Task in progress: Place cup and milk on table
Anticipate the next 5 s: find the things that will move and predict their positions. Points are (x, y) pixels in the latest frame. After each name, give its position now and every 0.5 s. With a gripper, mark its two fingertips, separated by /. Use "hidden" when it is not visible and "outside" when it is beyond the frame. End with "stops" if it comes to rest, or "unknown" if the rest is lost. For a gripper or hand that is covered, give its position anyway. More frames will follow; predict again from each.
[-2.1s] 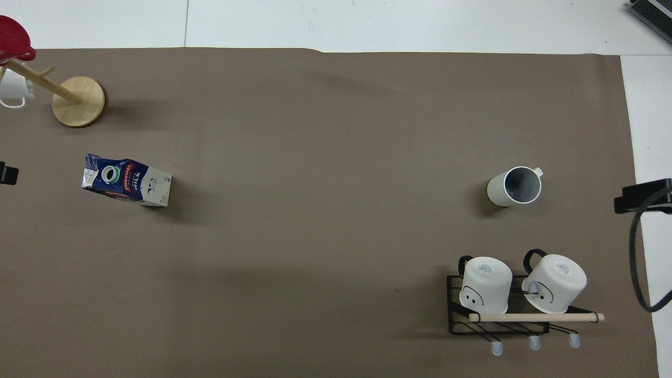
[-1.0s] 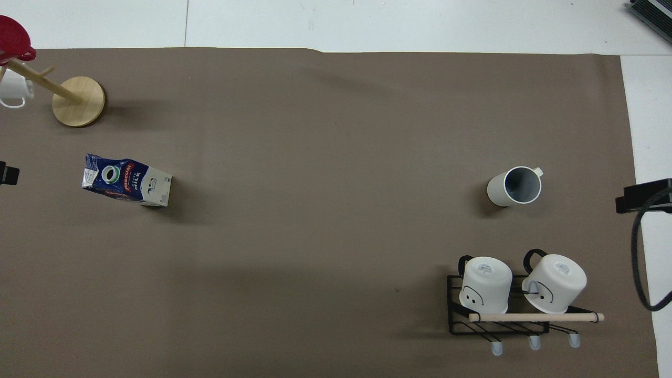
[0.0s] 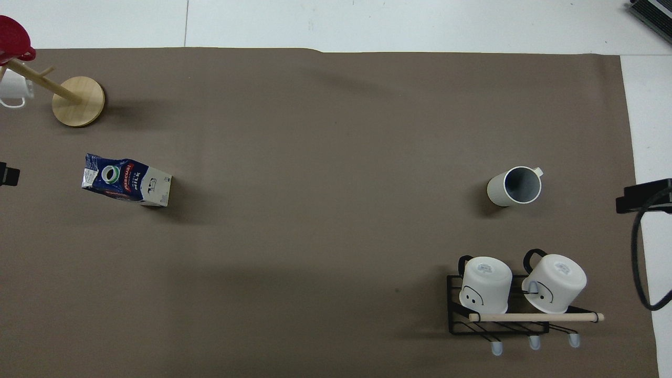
white cup with grey interior: (514, 186) (514, 186) (514, 186) (514, 186) (514, 186) (514, 186) (514, 186) (515, 183) (525, 178) (527, 178) (485, 184)
robot's right gripper: outside/(623, 205) outside/(621, 204) (612, 178)/(559, 172) (541, 169)/(497, 165) (532, 175)/(491, 173) (520, 179)/(482, 178) (511, 180)/(483, 180) (498, 177)/(496, 177) (512, 171)/(510, 171) (523, 169)/(520, 169) (471, 175)/(469, 175)

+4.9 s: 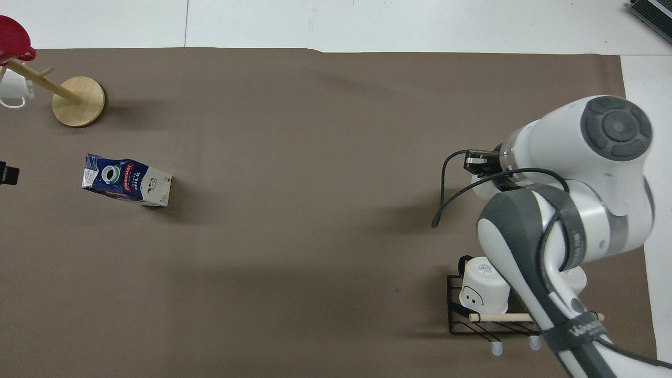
white cup with grey interior: (497, 182) (445, 190) hidden hidden hidden hidden hidden (362, 196) stops
robot's left gripper: (9, 175)/outside (10, 175)/outside (11, 176)/outside (11, 174)/outside (11, 174)/outside (11, 172)/outside (13, 172)/outside (26, 171)/outside (71, 167)/(16, 160) (99, 170)/(50, 164) (122, 169)/(76, 163)
robot's right gripper: (485, 173)/(483, 172) (432, 183)/(430, 183) (382, 186)/(380, 185) (350, 191)/(348, 190) (349, 194)/(347, 194) (349, 195)/(345, 195) (362, 191)/(327, 186) (420, 182)/(374, 172) (516, 171)/(466, 162) (603, 180)/(550, 172) (655, 178)/(595, 169)

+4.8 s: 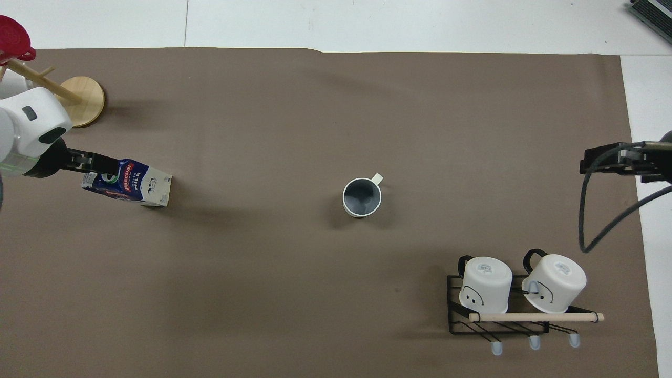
blue and white milk carton: (127, 181) (127, 181) (127, 179) (150, 172) (218, 180) (283, 192) (306, 196) stops
robot's left gripper: (112, 168)/(65, 162) (135, 174)/(91, 168) (131, 176)/(101, 172) (135, 166)/(106, 163) (233, 178)/(204, 176) (297, 191)/(269, 189) (322, 196)/(289, 194) (325, 195)/(282, 192) (267, 186)/(218, 186) (179, 171)/(126, 168) (56, 175)/outside
robot's right gripper: (642, 175)/(584, 167) outside/(613, 179) outside/(609, 195) outside/(620, 203) outside/(616, 198) outside/(617, 198) outside/(617, 199) outside/(617, 199) outside/(617, 198) outside/(617, 201) outside/(616, 210)

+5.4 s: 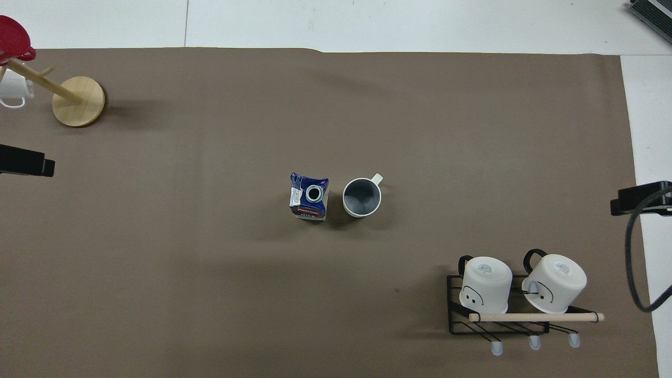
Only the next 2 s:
robot's left gripper: (46, 167)/outside (41, 170)/outside (30, 169)/outside stops

